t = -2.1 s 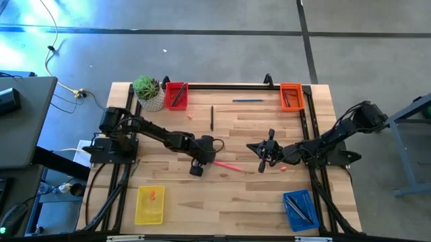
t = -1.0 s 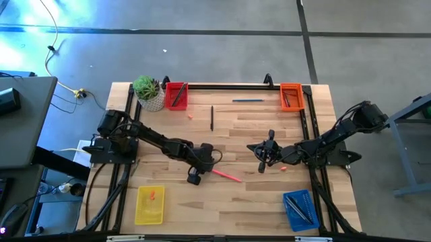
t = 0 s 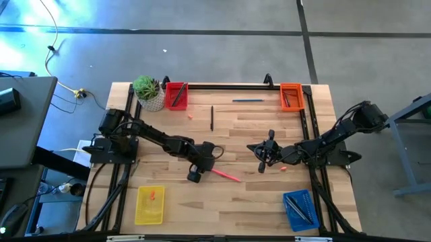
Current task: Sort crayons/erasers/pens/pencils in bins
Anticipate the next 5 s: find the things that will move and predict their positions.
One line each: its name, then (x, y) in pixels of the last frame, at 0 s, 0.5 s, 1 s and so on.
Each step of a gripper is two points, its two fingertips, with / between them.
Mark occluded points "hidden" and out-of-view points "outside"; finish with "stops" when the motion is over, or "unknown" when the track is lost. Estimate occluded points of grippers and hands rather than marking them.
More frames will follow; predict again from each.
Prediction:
robot's left gripper: (211, 167)/(210, 171) (210, 169)/(209, 169) (210, 169)/(210, 169) (210, 170)/(210, 170) (211, 174)/(211, 174) (205, 187)/(205, 187) (203, 186)/(203, 186) (202, 185)/(202, 185) (202, 185)/(202, 185) (204, 183)/(203, 183) (200, 170)/(198, 175)
robot's right gripper: (247, 147)/(247, 147) (247, 147)/(247, 147) (247, 147)/(247, 147) (246, 146)/(246, 146) (233, 155)/(233, 155) (231, 172)/(233, 166) (232, 178)/(234, 172) (234, 178)/(236, 172) (235, 176)/(236, 172) stops

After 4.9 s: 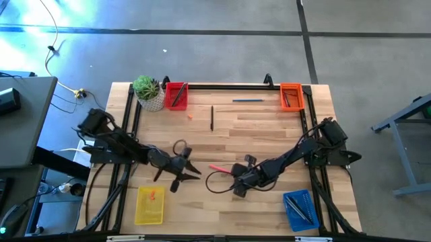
pink pen: (226, 171) (218, 167) (210, 163) (210, 168) (211, 171) (211, 174) (208, 172) (194, 151) (180, 114) (181, 95) (180, 92)
robot's left gripper: (202, 175)/(201, 179) (195, 164)/(193, 171) (194, 161)/(191, 169) (195, 169)/(193, 177) (204, 165)/(202, 171) (203, 166)/(201, 168) (200, 168)/(200, 169) (188, 152)/(188, 152) (174, 117)/(174, 118) (176, 103)/(176, 103) (177, 97)/(177, 98)
robot's right gripper: (235, 174)/(235, 174) (227, 171)/(227, 171) (220, 169)/(220, 169) (220, 174)/(220, 173) (220, 175)/(220, 175) (220, 178)/(220, 177) (219, 178)/(220, 176) (221, 181)/(223, 172) (225, 178)/(225, 177) stops

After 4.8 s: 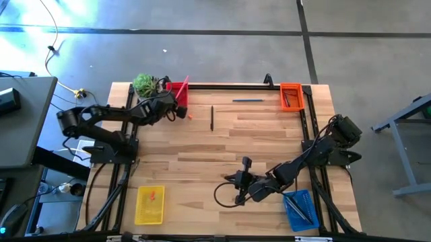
robot's left gripper: (177, 97)/(177, 97) (176, 97)/(177, 98) (175, 98)/(177, 99) (186, 107)/(186, 107) (192, 152)/(192, 152) (188, 163)/(188, 163) stops
robot's right gripper: (225, 178)/(225, 178) (225, 178)/(225, 178) (225, 179)/(225, 179) (225, 179)/(225, 179) (239, 176)/(239, 176) (270, 158)/(270, 158) (275, 157)/(275, 157) (281, 164)/(281, 163) (282, 170)/(283, 164) (283, 171)/(284, 166) (282, 169)/(282, 169)

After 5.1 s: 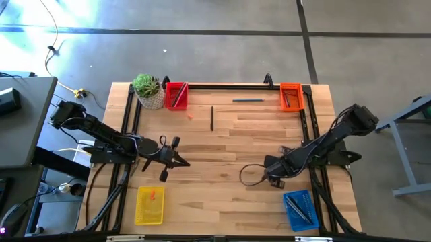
orange eraser: hidden hidden (221, 173) (218, 176) (219, 179) (220, 179) (220, 178) (215, 173) (208, 170) hidden hidden
robot's left gripper: (190, 166)/(190, 166) (198, 168)/(197, 171) (215, 177)/(214, 181) (216, 174)/(215, 178) (221, 178)/(220, 182) (220, 180)/(220, 180) (220, 179)/(220, 179) (217, 174)/(217, 174) (195, 180)/(195, 180) (157, 203)/(157, 203) (149, 209)/(149, 209)
robot's right gripper: (276, 169)/(276, 169) (236, 168)/(236, 167) (220, 173)/(220, 172) (218, 178)/(218, 177) (218, 178)/(218, 178) (218, 179)/(218, 177) (219, 180)/(220, 170) (219, 183)/(220, 171) (219, 183)/(220, 173) (220, 179)/(221, 177) (221, 178)/(221, 178)

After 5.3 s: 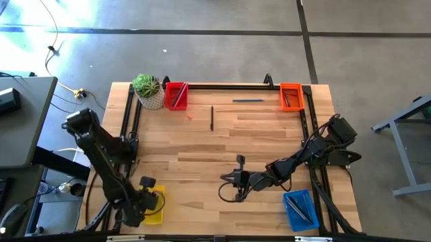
dark crayon: (135, 167) (135, 167) (135, 167) (135, 167) hidden hidden hidden hidden hidden (187, 165) (201, 152)
robot's left gripper: (151, 204)/(150, 206) (153, 170)/(152, 172) (138, 165)/(138, 165) (133, 167)/(133, 167) (137, 168)/(137, 168) (154, 161)/(154, 161) (159, 169)/(157, 171) (162, 171)/(159, 174) (162, 172)/(161, 172) (178, 170)/(178, 170) (204, 153)/(204, 153)
robot's right gripper: (221, 178)/(221, 178) (219, 173)/(219, 173) (217, 149)/(217, 149) (217, 146)/(217, 146) (218, 147)/(218, 147) (218, 147)/(218, 147) (219, 147)/(219, 147) (220, 148)/(220, 148) (220, 148)/(220, 148) (222, 149)/(222, 149) (228, 140)/(228, 140)

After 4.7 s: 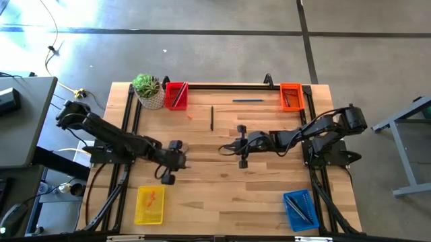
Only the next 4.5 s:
dark crayon: (187, 165) (209, 146) (215, 138) (219, 135) (221, 134) (220, 129) (227, 113) hidden hidden hidden
robot's left gripper: (185, 167)/(185, 167) (210, 146)/(210, 146) (217, 137)/(217, 137) (218, 136)/(218, 136) (222, 134)/(222, 134) (222, 129)/(222, 132) (220, 126)/(220, 132) (215, 121)/(215, 127) stops
robot's right gripper: (225, 147)/(225, 147) (225, 135)/(225, 135) (219, 132)/(220, 126) (219, 135)/(219, 128) (219, 132)/(219, 128) (219, 130)/(219, 130) (222, 114)/(222, 114) (266, 83)/(266, 83) (288, 88)/(288, 88) (287, 91)/(289, 90)

